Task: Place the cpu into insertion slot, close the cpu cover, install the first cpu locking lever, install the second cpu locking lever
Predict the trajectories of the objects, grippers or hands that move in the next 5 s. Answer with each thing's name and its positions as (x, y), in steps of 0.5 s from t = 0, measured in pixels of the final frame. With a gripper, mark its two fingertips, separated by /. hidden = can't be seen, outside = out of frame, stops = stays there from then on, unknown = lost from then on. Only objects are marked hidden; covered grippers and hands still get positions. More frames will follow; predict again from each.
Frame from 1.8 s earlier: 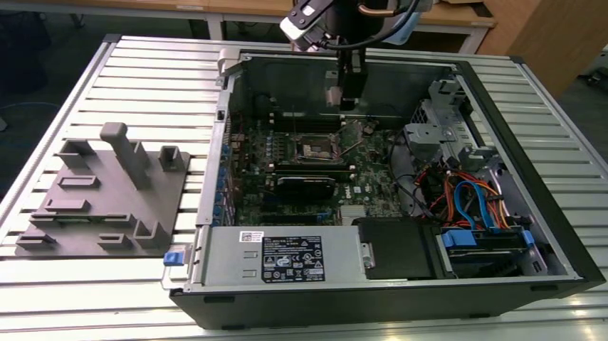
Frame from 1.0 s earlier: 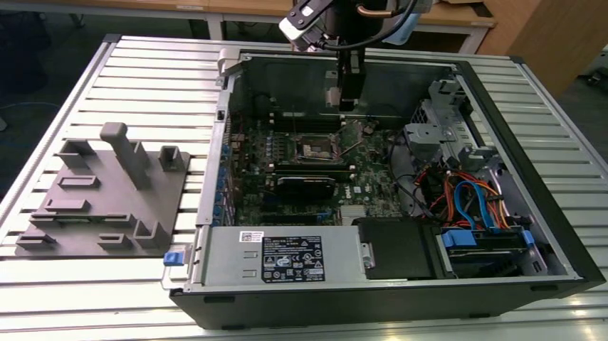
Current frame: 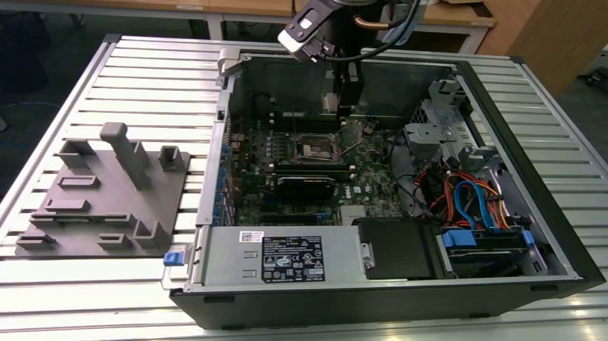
silver cpu chip: (336, 102) (334, 104) (333, 105) (333, 105) (333, 105) (332, 107) (330, 110) (328, 113) (327, 116) (325, 120) (325, 121)
gripper: (341, 122)/(338, 103) (338, 125)/(335, 106) (337, 125)/(335, 107) (337, 125)/(334, 107) (337, 125)/(334, 107) (336, 126)/(333, 107) (333, 128)/(330, 109) (331, 131)/(328, 113) (330, 134)/(327, 116) (329, 137)/(326, 119) (328, 140)/(326, 122)

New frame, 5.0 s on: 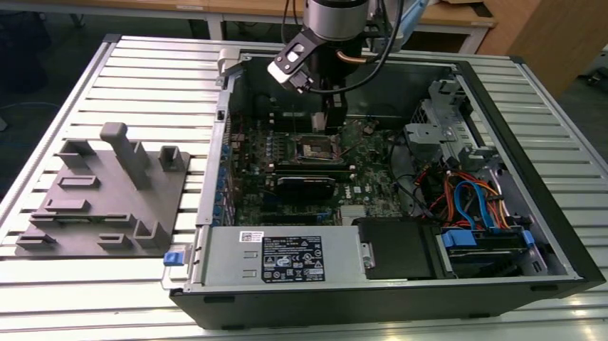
silver cpu chip: (325, 121) (325, 121) (325, 121) (325, 122) (324, 124) (324, 127) (323, 129) (322, 132) (321, 135) (320, 137) (318, 139)
gripper: (328, 140)/(326, 122) (328, 140)/(326, 122) (328, 140)/(326, 122) (328, 140)/(326, 122) (328, 141)/(325, 123) (327, 144)/(325, 126) (326, 147)/(324, 129) (325, 149)/(323, 131) (323, 152)/(322, 134) (321, 155)/(319, 137) (320, 157)/(318, 139)

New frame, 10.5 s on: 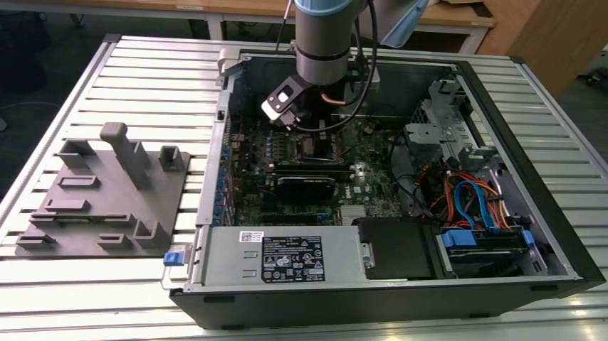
gripper: (317, 162)/(315, 145) (317, 163)/(315, 145) (317, 163)/(315, 145) (317, 163)/(315, 145) (317, 164)/(315, 144) (317, 163)/(315, 144) (317, 162)/(316, 142) (318, 159)/(316, 140) (317, 156)/(316, 138) (316, 152)/(315, 142) (316, 148)/(316, 146)

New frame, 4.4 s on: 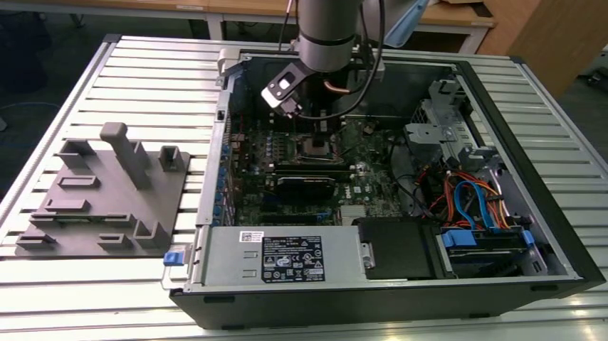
gripper: (317, 153)/(316, 141) (316, 149)/(316, 145) (316, 147)/(316, 147) (315, 147)/(315, 147) (315, 147)/(315, 147) (315, 147)/(315, 147) (316, 144)/(316, 144) stops

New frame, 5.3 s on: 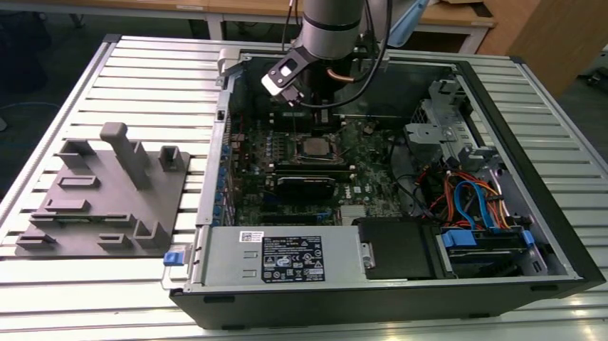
gripper: (315, 140)/(315, 140) (316, 138)/(316, 138) (316, 135)/(316, 135) (317, 131)/(317, 131) (317, 128)/(317, 128) stops

